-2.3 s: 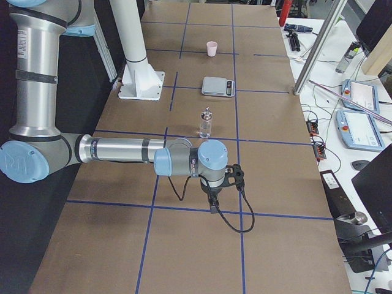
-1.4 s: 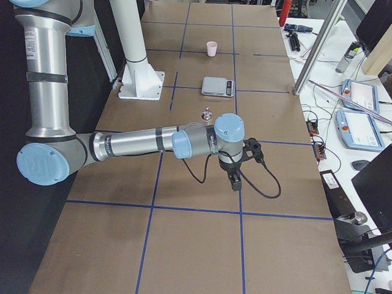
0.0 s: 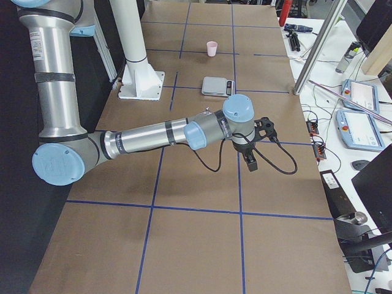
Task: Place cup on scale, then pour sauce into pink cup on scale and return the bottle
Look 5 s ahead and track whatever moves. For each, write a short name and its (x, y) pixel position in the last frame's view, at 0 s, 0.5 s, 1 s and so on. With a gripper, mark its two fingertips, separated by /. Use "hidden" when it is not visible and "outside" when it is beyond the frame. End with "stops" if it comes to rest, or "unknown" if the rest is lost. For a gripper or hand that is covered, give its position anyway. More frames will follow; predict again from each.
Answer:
pink cup: (212, 48) (212, 48) (211, 49) (211, 49) (210, 49) (212, 51) (215, 53) (217, 58) (221, 66) (224, 74) (221, 76)
robot's left gripper: outside/(233, 3) (224, 21)/(225, 25) (215, 35)/(215, 38) (212, 40)/(212, 43) (212, 42)/(212, 42) (213, 43)/(213, 43) (214, 42)/(214, 42) (223, 51)/(223, 51) (231, 68)/(231, 68) (228, 68)/(228, 68) (224, 68)/(224, 68)

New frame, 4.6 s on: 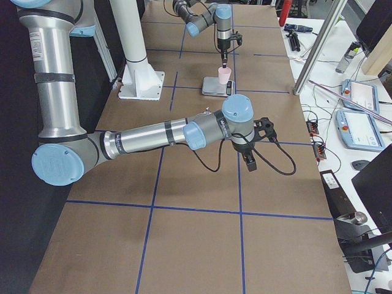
robot's left gripper: (228, 68)/(228, 68) (224, 68)/(224, 68) (222, 69)/(222, 70) (220, 70)/(220, 71) (219, 64)/(218, 68) (223, 30)/(219, 37) outside/(232, 3) outside outside stops
robot's right gripper: (243, 149)/(251, 168) (243, 149)/(251, 168) (242, 149)/(251, 168) (242, 149)/(250, 168) (243, 148)/(251, 167) (242, 129)/(248, 148) (229, 95)/(229, 113) (213, 80)/(209, 97) (203, 85)/(199, 100) (200, 96)/(195, 110) (202, 106)/(197, 120)

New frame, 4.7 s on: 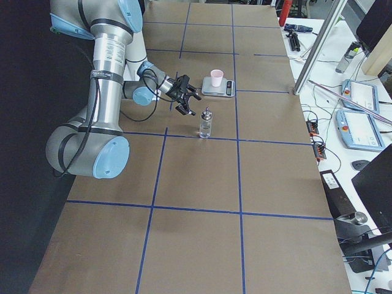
clear glass sauce bottle with metal spout: (206, 124) (206, 124) (206, 124) (206, 124) (206, 124) (206, 124) (206, 124) (206, 125) (206, 125) (206, 124) (205, 112)
robot's right gripper: (201, 101)/(196, 115) (203, 108)/(198, 122) (205, 113)/(200, 126) (206, 113)/(201, 125) (206, 115)/(201, 127) (207, 117)/(202, 128) (208, 118)/(203, 129) (210, 120)/(205, 131) (211, 121)/(205, 132) (212, 123)/(208, 131) (215, 114)/(212, 122)

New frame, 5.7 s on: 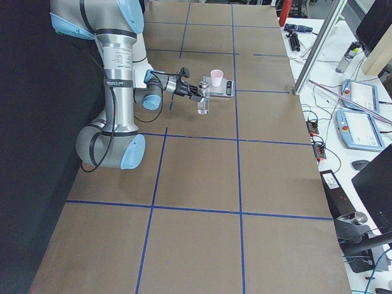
clear glass sauce bottle with metal spout: (204, 97) (207, 91) (211, 85) (214, 79) (217, 81) (220, 82) (223, 84) (225, 83) stops
robot's right gripper: (207, 96)/(209, 101) (204, 83)/(207, 85) (206, 78)/(210, 80) (215, 79)/(220, 80) (222, 86)/(227, 83) (224, 87)/(228, 82) (225, 87)/(230, 80) (227, 86)/(231, 79) (229, 89)/(232, 81) (230, 88)/(232, 79) (230, 85)/(232, 76)

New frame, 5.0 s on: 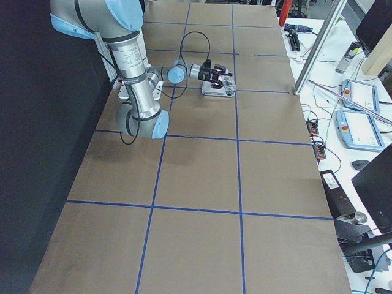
clear glass sauce bottle with metal spout: (227, 83) (227, 83) (226, 82) (225, 82) (224, 83) (223, 83) (218, 82) (215, 80) (214, 78) (212, 82) (211, 94)
robot's right gripper: (230, 86)/(232, 76) (230, 85)/(232, 75) (229, 84)/(231, 74) (229, 84)/(231, 75) (229, 85)/(231, 75) (226, 85)/(228, 77) (220, 85)/(222, 80) (217, 81)/(220, 81) (215, 76)/(218, 79) (215, 79)/(217, 85) (213, 98)/(215, 105)

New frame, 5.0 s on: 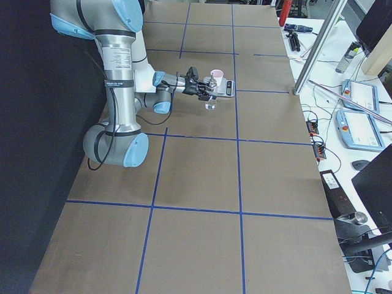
clear glass sauce bottle with metal spout: (211, 94) (209, 105) (208, 116) (208, 117) (208, 119) stops
robot's right gripper: (213, 97)/(215, 104) (211, 109)/(214, 117) (211, 112)/(213, 120) (211, 113)/(214, 121) (211, 115)/(214, 122) (211, 117)/(214, 125) stops

